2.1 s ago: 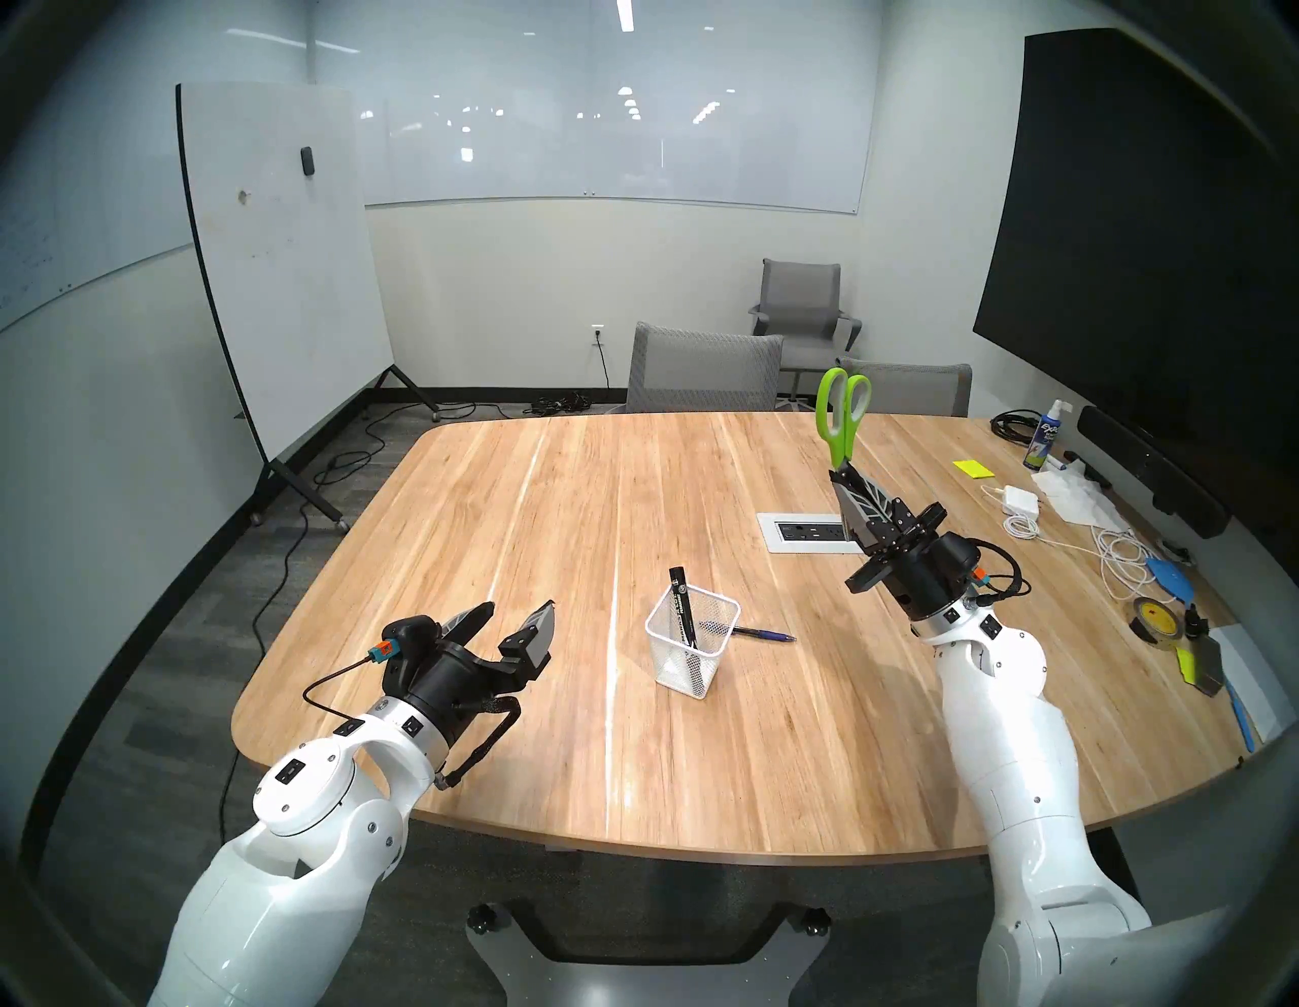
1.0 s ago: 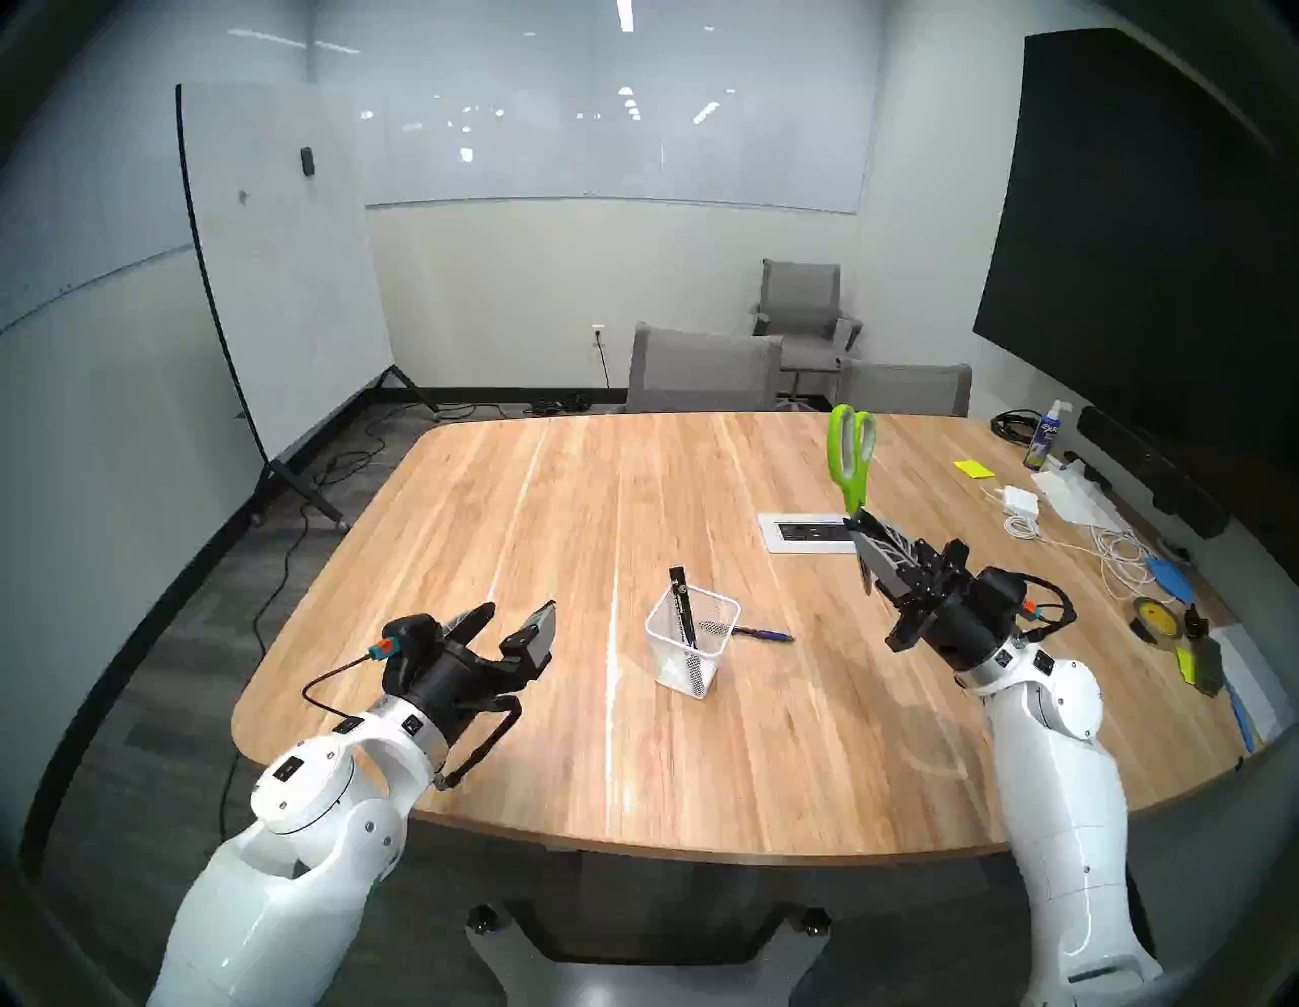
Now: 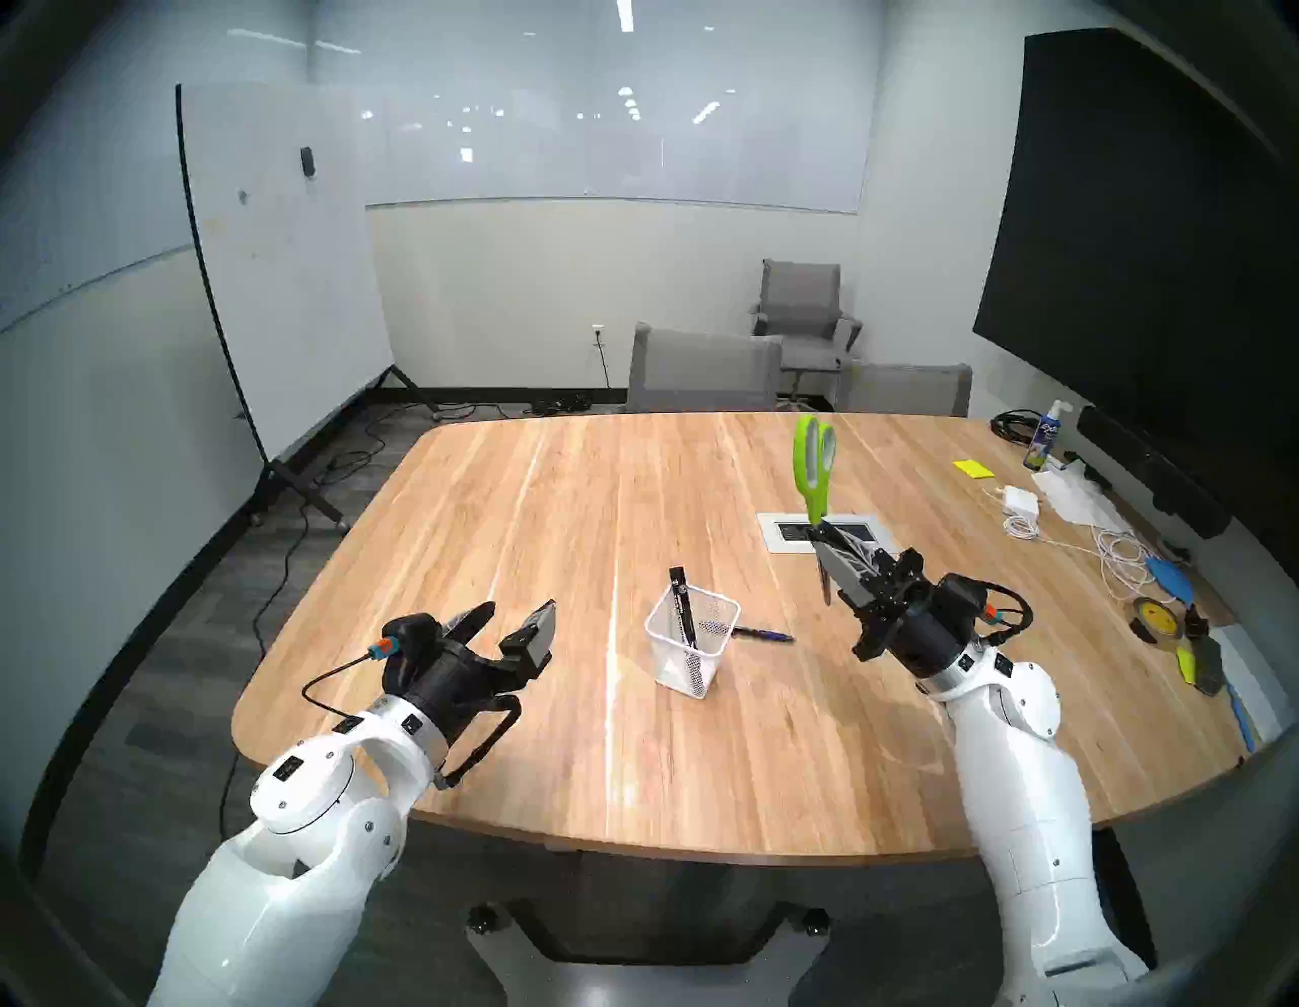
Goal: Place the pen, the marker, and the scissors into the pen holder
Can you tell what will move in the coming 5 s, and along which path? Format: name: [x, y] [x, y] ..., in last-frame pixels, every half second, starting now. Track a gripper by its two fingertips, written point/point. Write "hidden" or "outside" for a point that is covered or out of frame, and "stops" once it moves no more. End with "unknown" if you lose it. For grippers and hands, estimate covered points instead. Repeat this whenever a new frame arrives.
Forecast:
green-handled scissors: [816, 495] [801, 499] [779, 510] [764, 520] [747, 522] [734, 524] [721, 525] [713, 528] [708, 533] [703, 537] [698, 542]
robot's right gripper: [818, 530]/[815, 534] [804, 534]/[802, 537] [781, 544]/[779, 548] [769, 556]/[767, 559] [752, 552]/[750, 556] [740, 553]/[738, 557] [726, 553]/[724, 555] [720, 557]/[718, 560] [711, 560]/[710, 562] [709, 564]/[707, 567] [705, 568]/[703, 571]

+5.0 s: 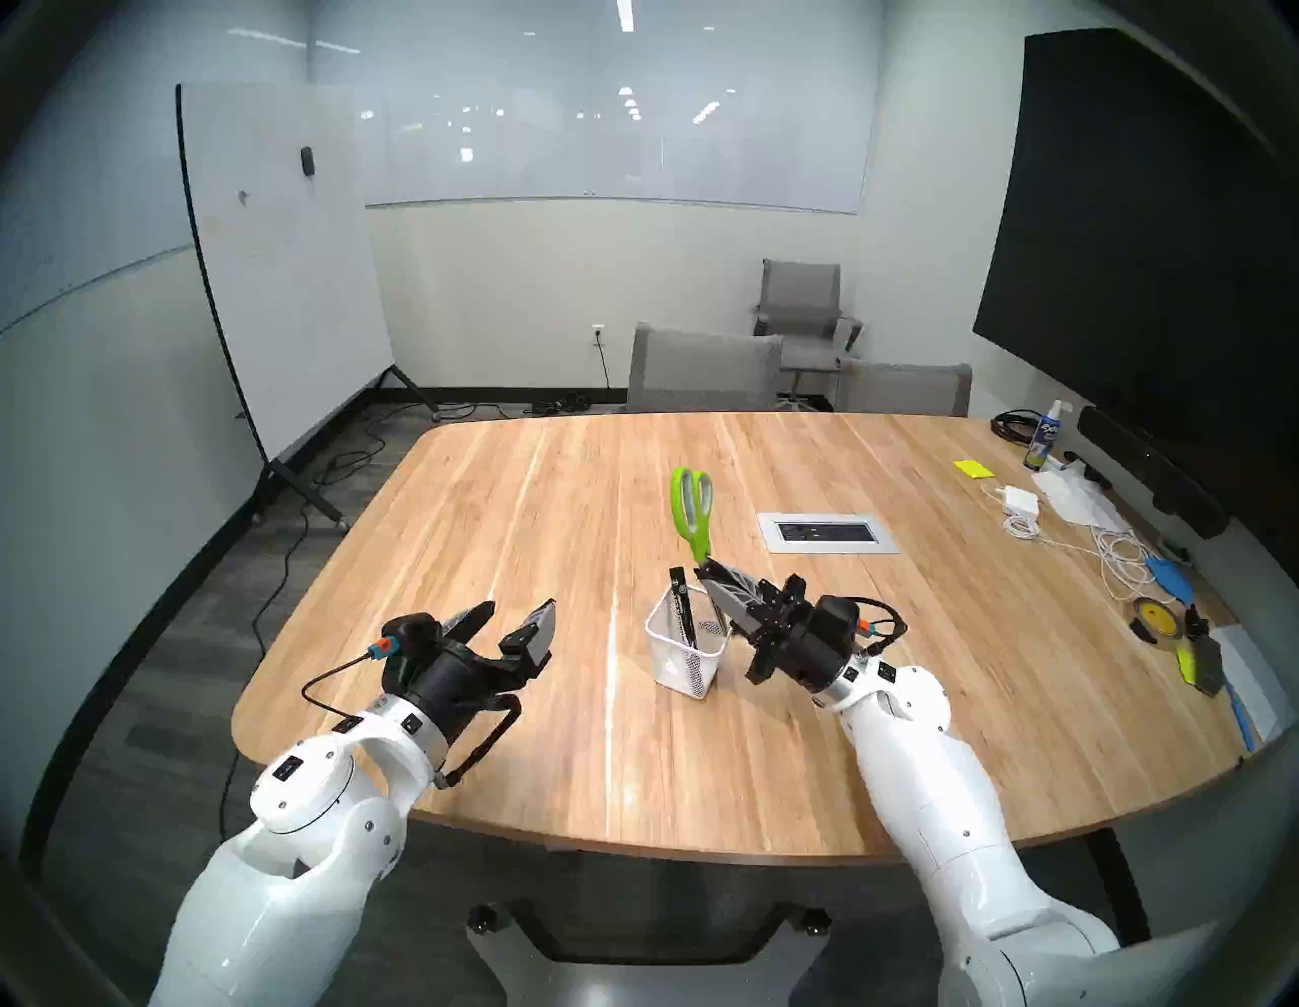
green-handled scissors: [698, 542] [693, 547] [697, 551] [703, 557] [706, 562] [708, 567] [710, 572] [721, 583] [696, 608] [682, 619] [682, 619]
robot's right gripper: [705, 568]/[703, 571] [699, 573]/[697, 576] [702, 579]/[700, 582] [709, 583]/[707, 586] [709, 587]/[708, 590] [710, 589]/[709, 592] [716, 598]/[715, 601] [723, 605]/[721, 607] [733, 593]/[723, 614] [759, 570]/[735, 615] [783, 565]/[760, 611]

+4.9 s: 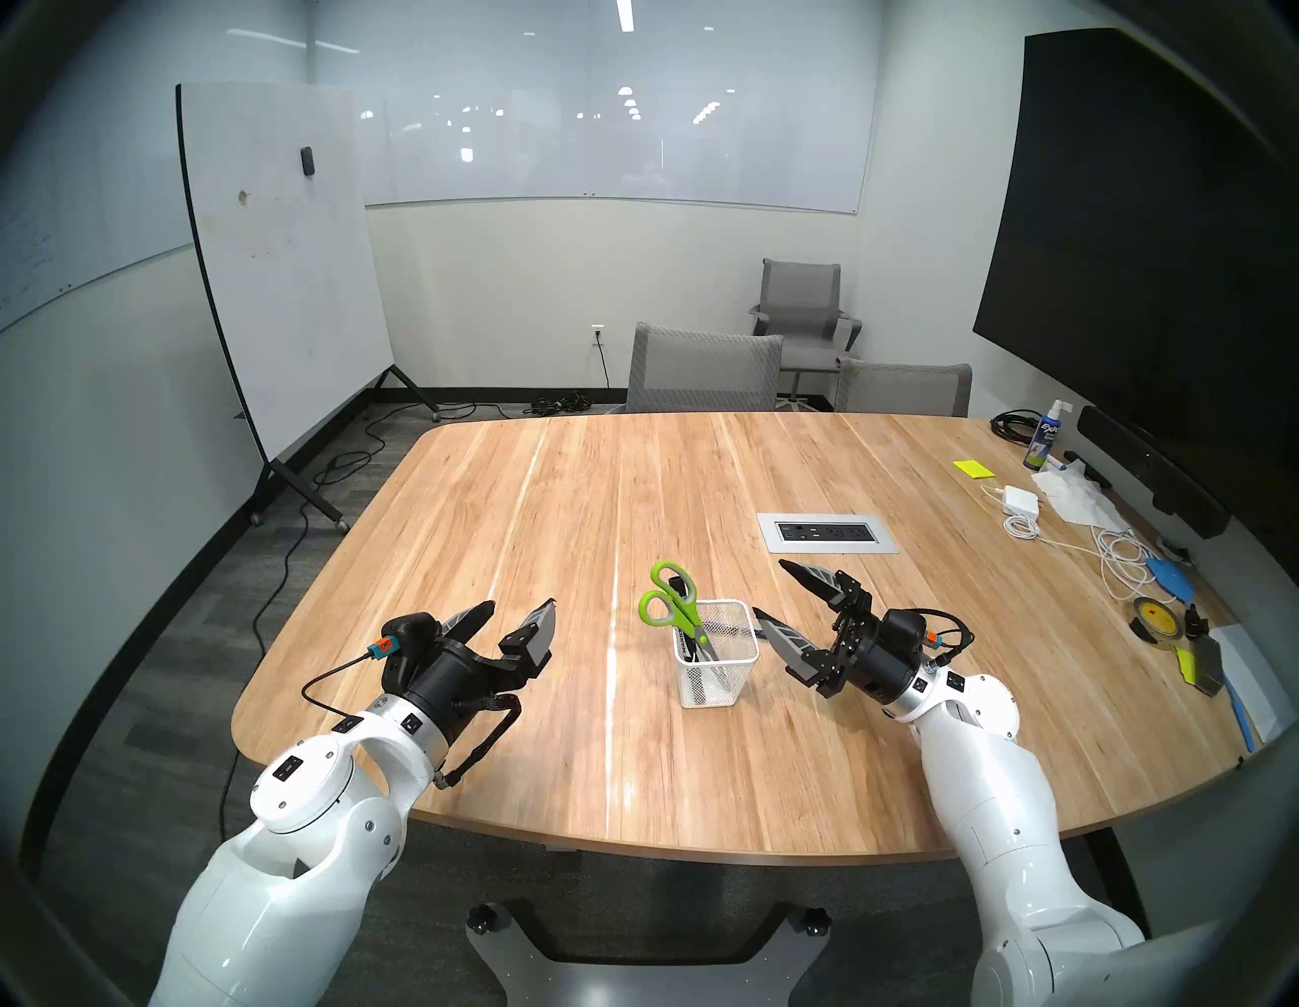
robot's right gripper: [778, 567]/[755, 612] [792, 560]/[772, 608] [796, 569]/[783, 619] [792, 584]/[779, 634] [792, 585]/[779, 631] [792, 586]/[779, 632] [787, 590]/[777, 637] [787, 602]/[778, 648] [785, 602]/[777, 650] [782, 603]/[777, 651] [783, 621]/[781, 668]

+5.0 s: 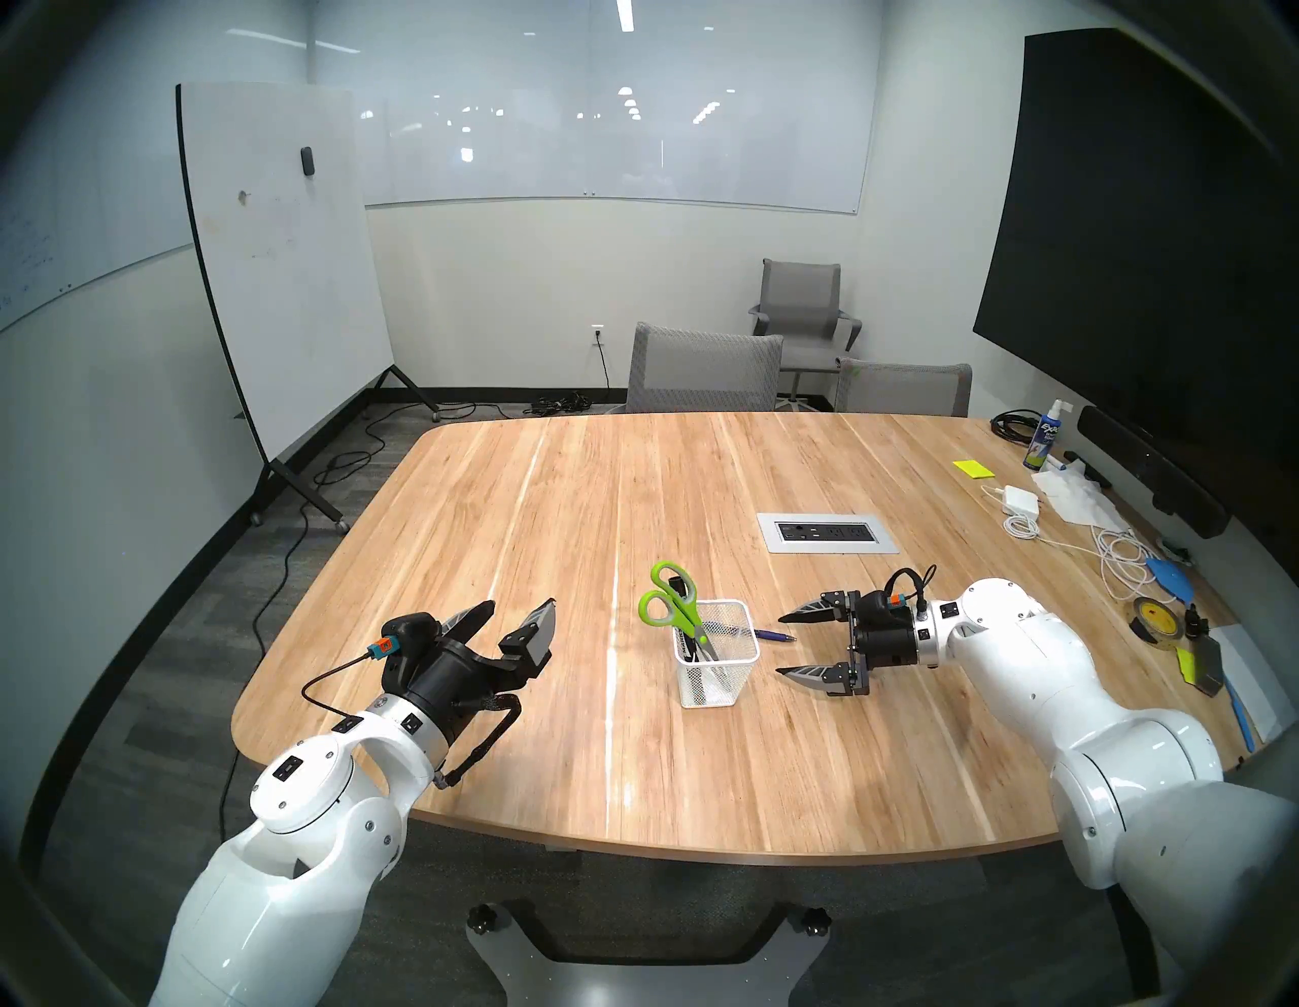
robot's right gripper: [783, 621]/[781, 668] [775, 623]/[773, 670] [771, 616]/[767, 662] [772, 613]/[768, 658] [776, 612]/[773, 656] [766, 621]/[765, 665] [761, 625]/[762, 669] [758, 635]/[758, 645] [756, 629]/[756, 630] [756, 622]/[757, 666] [759, 647]/[759, 649]

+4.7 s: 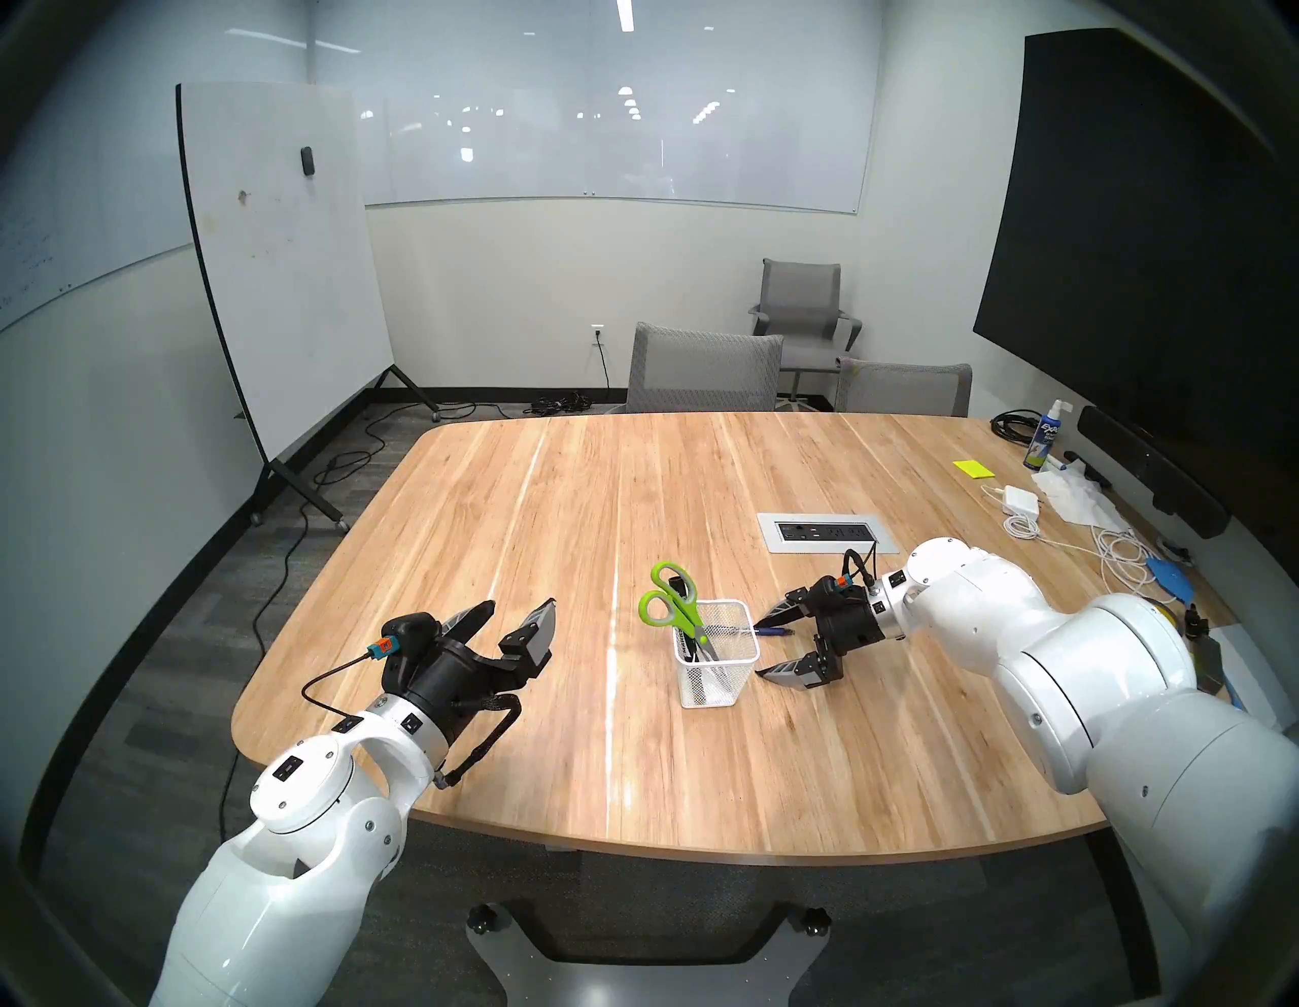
blue pen: [745, 631] [749, 619] [752, 607] [756, 596] [759, 591] [763, 586] [766, 582] [767, 577] [774, 575] [772, 560] [768, 542]
robot's right gripper: [757, 627]/[759, 672] [759, 639]/[760, 641] [763, 610]/[763, 612] [768, 601]/[767, 603] [771, 593]/[771, 595] [774, 593]/[774, 594] [779, 592]/[779, 594] [782, 588]/[782, 590] [788, 595]/[788, 597] [788, 575]/[788, 577] [773, 555]/[773, 557]

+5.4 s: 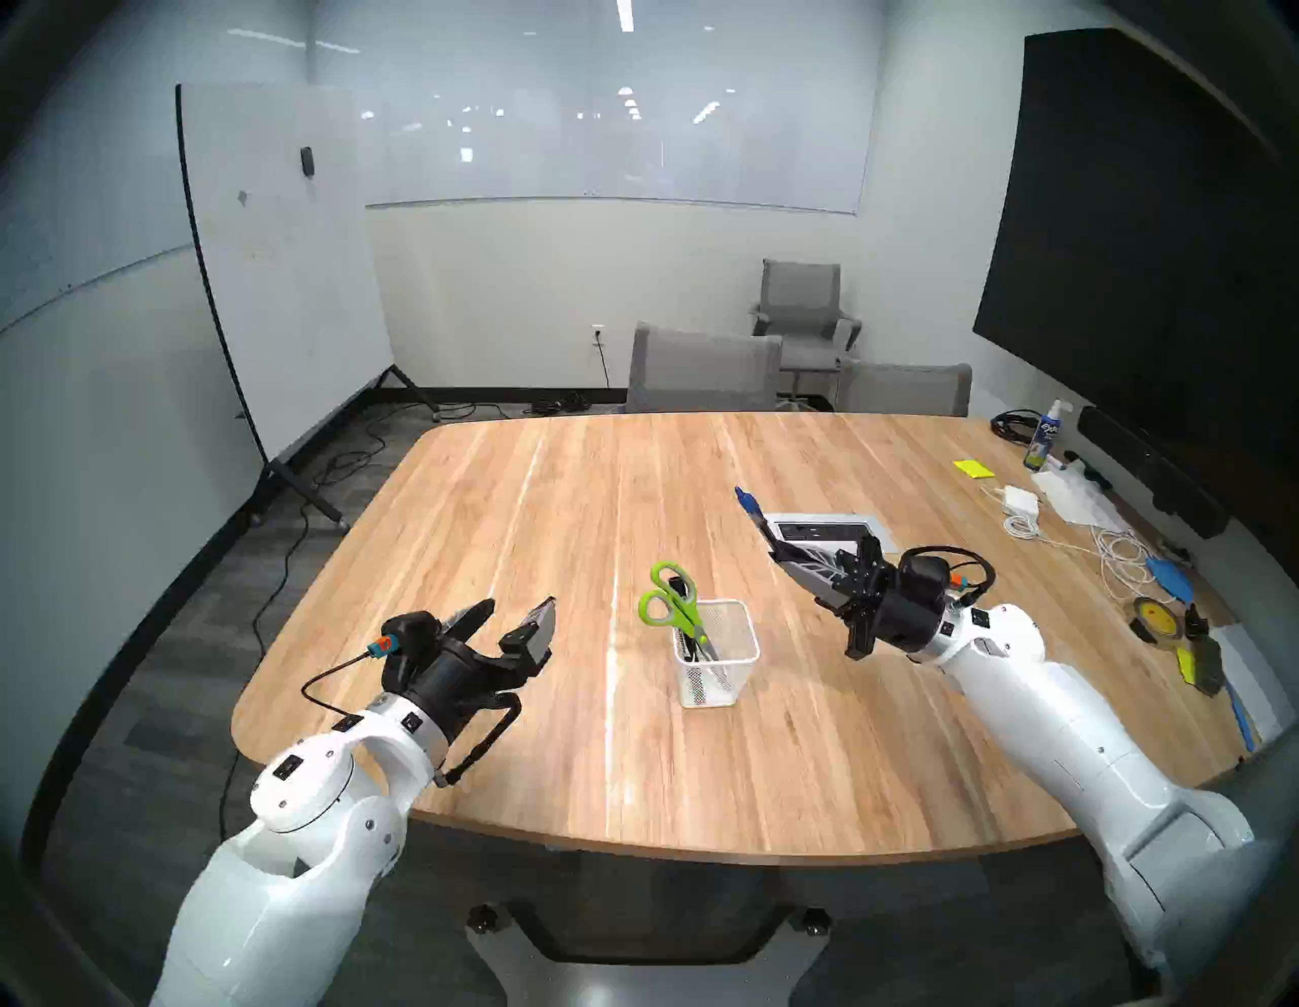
robot's left gripper: [496, 598]/[551, 596] [496, 598]/[551, 596] [492, 599]/[549, 598] [492, 593]/[550, 594] [489, 587]/[547, 590] [490, 582]/[550, 591] [493, 577]/[553, 593] [537, 569]/[597, 586] [560, 552]/[618, 561] [572, 532]/[629, 534] [581, 510]/[637, 512]

